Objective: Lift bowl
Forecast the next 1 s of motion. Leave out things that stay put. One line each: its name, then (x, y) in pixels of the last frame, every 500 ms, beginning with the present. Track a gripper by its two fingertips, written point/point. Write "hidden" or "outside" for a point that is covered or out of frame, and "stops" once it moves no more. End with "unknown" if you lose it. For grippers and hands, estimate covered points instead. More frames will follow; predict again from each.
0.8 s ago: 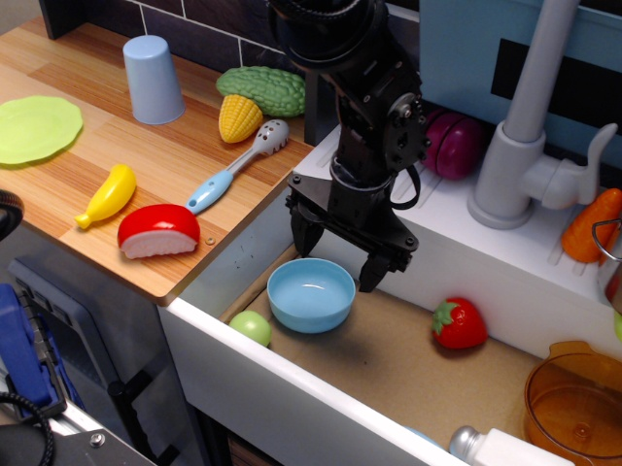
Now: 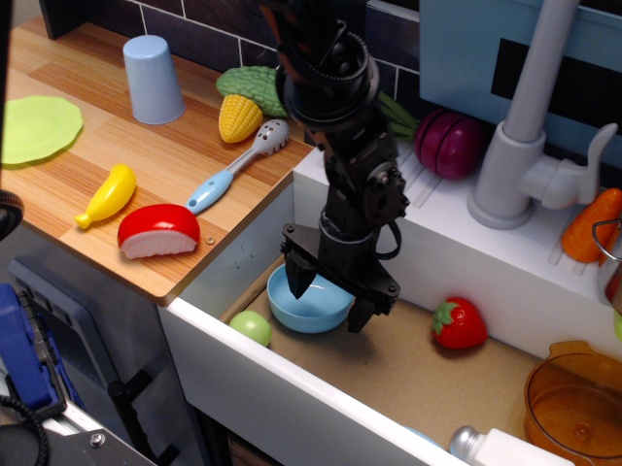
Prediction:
light blue bowl: (311, 295) (301, 291) (305, 259)
black robot gripper: (296, 297)/(354, 331) (303, 306)/(338, 330) (325, 283)/(338, 301)

